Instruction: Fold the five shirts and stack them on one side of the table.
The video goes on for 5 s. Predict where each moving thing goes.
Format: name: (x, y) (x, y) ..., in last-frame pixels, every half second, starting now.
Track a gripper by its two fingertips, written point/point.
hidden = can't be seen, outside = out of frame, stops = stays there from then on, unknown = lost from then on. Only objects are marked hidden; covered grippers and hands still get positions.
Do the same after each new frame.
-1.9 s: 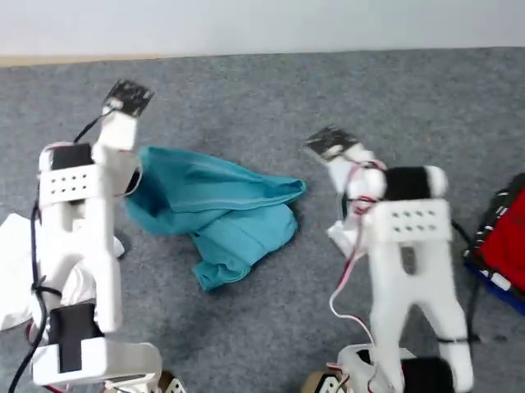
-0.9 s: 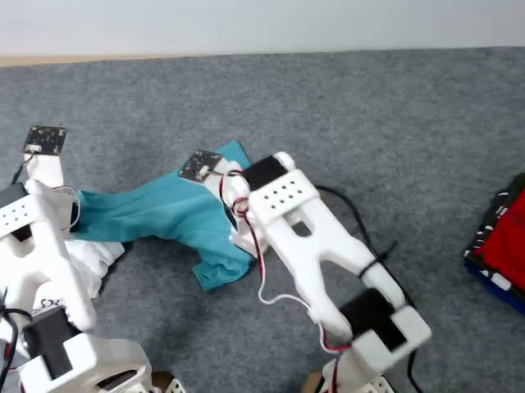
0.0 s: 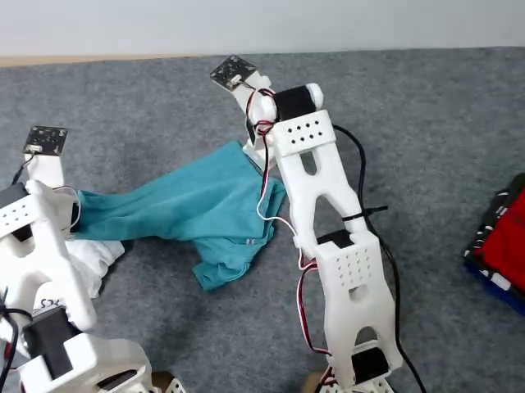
teal printed T-shirt: (198, 208) (199, 208) (199, 209) (198, 210) (197, 210) (203, 210) (212, 209) (220, 208) stops
left gripper: (71, 219)/(75, 223) (77, 219)/(80, 223) (77, 219)/(80, 223) (78, 221)/(82, 224) (79, 222)/(83, 225) (87, 219)/(90, 222) (95, 216)/(99, 219) (104, 213)/(107, 215) stops
right gripper: (258, 170)/(272, 158) (246, 190)/(262, 179) (235, 230)/(250, 221) (235, 223)/(247, 216) (236, 216)/(243, 211) (242, 211)/(251, 205) (249, 206)/(262, 198) (257, 201)/(273, 191) (261, 218)/(277, 206) (281, 199)/(291, 192) (273, 206)/(287, 196)

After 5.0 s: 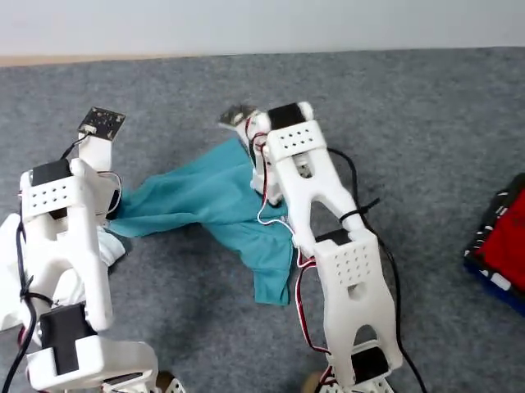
teal printed T-shirt: (222, 209) (222, 210) (223, 208) (224, 206) (227, 206) (229, 207) (230, 208) (231, 208) (231, 209) (229, 207) (227, 191)
left gripper: (107, 214)/(110, 217) (111, 222)/(114, 224) (103, 209)/(114, 214) (92, 191)/(113, 199) (100, 210)/(122, 220) (109, 227)/(132, 241) (117, 217)/(138, 232) (123, 217)/(142, 234) (132, 230)/(142, 239) (120, 217)/(125, 221) (84, 175)/(91, 178)
right gripper: (273, 206)/(287, 196) (274, 211)/(281, 206) (289, 191)/(294, 187) (309, 165)/(313, 162) (315, 165)/(319, 162) (317, 169)/(321, 166) (317, 172)/(321, 169) (317, 174)/(321, 171) (317, 174)/(321, 171) (317, 170)/(321, 167) (345, 148)/(351, 145)

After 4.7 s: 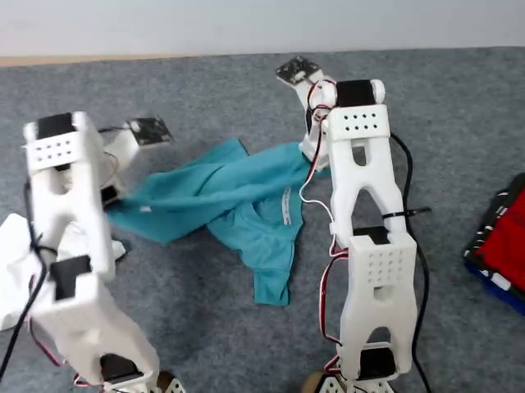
teal printed T-shirt: (228, 205) (226, 182) (223, 158) (265, 164) (267, 235) (257, 231) (257, 240) stops
left gripper: (109, 205)/(113, 209) (68, 154)/(76, 158) (26, 102)/(38, 107) (7, 124)/(17, 121) (0, 204)/(3, 200) (71, 162)/(80, 174) (106, 138)/(114, 146) (117, 172)/(123, 177) (123, 199)/(127, 202) (121, 209)/(125, 211) (121, 209)/(125, 211)
right gripper: (317, 168)/(321, 165) (364, 135)/(371, 131) (412, 102)/(421, 98) (515, 100)/(523, 101) (523, 192)/(523, 194) (427, 160)/(436, 156) (402, 156)/(420, 145) (347, 173)/(365, 163) (297, 193)/(315, 182) (272, 204)/(288, 193) (271, 197)/(282, 190)

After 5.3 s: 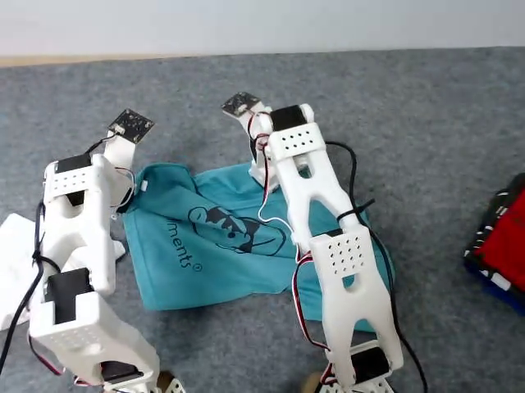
teal printed T-shirt: (255, 240) (252, 227) (256, 214) (267, 202) (279, 187) (285, 187) (286, 199) (288, 215) (291, 230) (291, 236) (291, 238)
left gripper: (121, 209)/(125, 211) (121, 161)/(125, 164) (135, 132)/(140, 134) (154, 116)/(159, 119) (165, 99)/(170, 101) (171, 100)/(176, 103) (168, 122)/(173, 125) (166, 154)/(171, 158) (168, 185)/(172, 189) (165, 200)/(170, 204) (162, 202)/(171, 207)
right gripper: (270, 190)/(275, 187) (306, 150)/(311, 146) (335, 118)/(340, 115) (358, 101)/(363, 97) (380, 89)/(385, 85) (389, 92)/(394, 89) (388, 111)/(393, 108) (387, 147)/(392, 144) (384, 204)/(389, 201) (376, 260)/(381, 257) (386, 273)/(392, 269)

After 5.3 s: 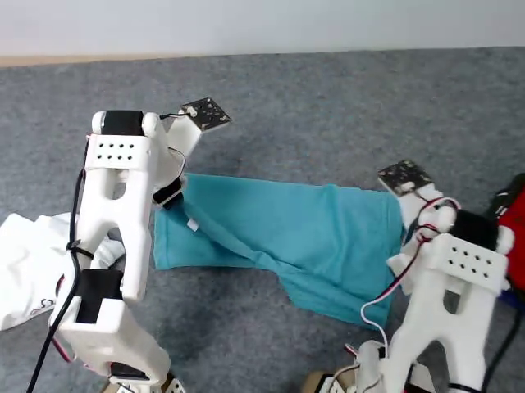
left gripper: (159, 203)/(172, 209) (150, 199)/(165, 207) (140, 194)/(158, 205) (117, 192)/(138, 200) (97, 191)/(120, 196) (96, 191)/(119, 197) (97, 192)/(120, 198) (98, 193)/(121, 199) (98, 193)/(121, 199) (98, 193)/(121, 199) (103, 194)/(124, 199)
right gripper: (395, 277)/(401, 273) (394, 266)/(405, 262) (393, 256)/(409, 251) (379, 237)/(397, 233) (365, 216)/(384, 214) (368, 210)/(386, 208) (373, 213)/(386, 212) (370, 210)/(376, 209) (378, 192)/(383, 192) (391, 191)/(397, 191) (393, 188)/(404, 188)

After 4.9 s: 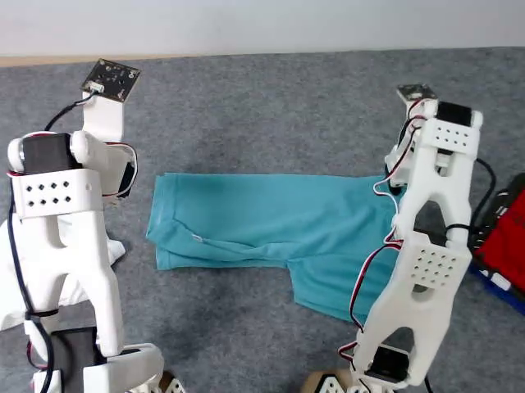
left gripper: (98, 193)/(121, 199) (126, 196)/(137, 200) (149, 214)/(158, 218) (172, 231)/(179, 235) (167, 253)/(174, 259) (168, 233)/(177, 239) (167, 231)/(177, 237) (163, 235)/(174, 242) (159, 235)/(172, 242) (156, 228)/(173, 237) (158, 234)/(170, 242)
right gripper: (393, 193)/(403, 194) (391, 165)/(409, 165) (403, 197)/(420, 197) (414, 229)/(432, 230) (417, 236)/(434, 237) stops

